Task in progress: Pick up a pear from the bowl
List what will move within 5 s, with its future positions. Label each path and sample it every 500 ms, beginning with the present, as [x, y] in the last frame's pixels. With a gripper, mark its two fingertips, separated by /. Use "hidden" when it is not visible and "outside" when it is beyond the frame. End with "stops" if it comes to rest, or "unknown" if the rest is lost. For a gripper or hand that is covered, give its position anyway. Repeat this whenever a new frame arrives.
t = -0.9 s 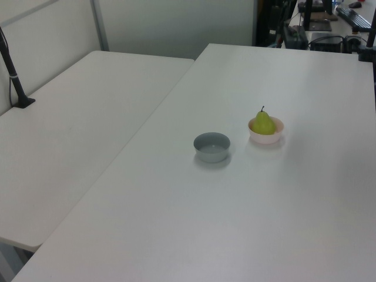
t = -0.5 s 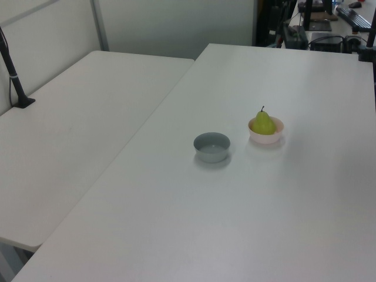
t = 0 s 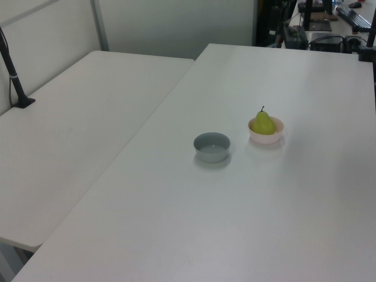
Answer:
green pear: [264, 125] [264, 125] [264, 125] [264, 125] [264, 125] [264, 125] [264, 125] [265, 124] [266, 122] [265, 113] [263, 95]
gripper: [278, 35]/[271, 43] [277, 37]/[274, 45] [280, 56]/[281, 67] [272, 84]/[274, 96] [267, 104]/[269, 116] [263, 115]/[265, 127] [262, 118]/[263, 126] [263, 118]/[263, 126] [265, 113]/[265, 119] [265, 104]/[265, 110] [264, 83]/[264, 89]

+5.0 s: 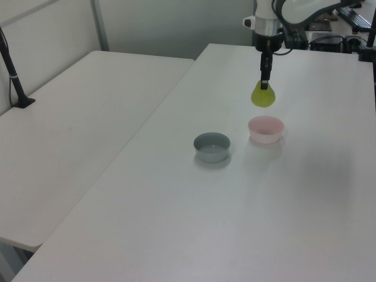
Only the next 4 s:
green pear: [263, 95] [270, 79] [273, 80] [276, 85] stops
gripper: [264, 83]/[264, 88] [272, 69]/[272, 73] [274, 71]/[274, 75] [277, 76]/[277, 81] [277, 75]/[277, 82] [276, 62]/[276, 74] [282, 42]/[279, 53] [289, 29]/[283, 39] [285, 33]/[279, 42]

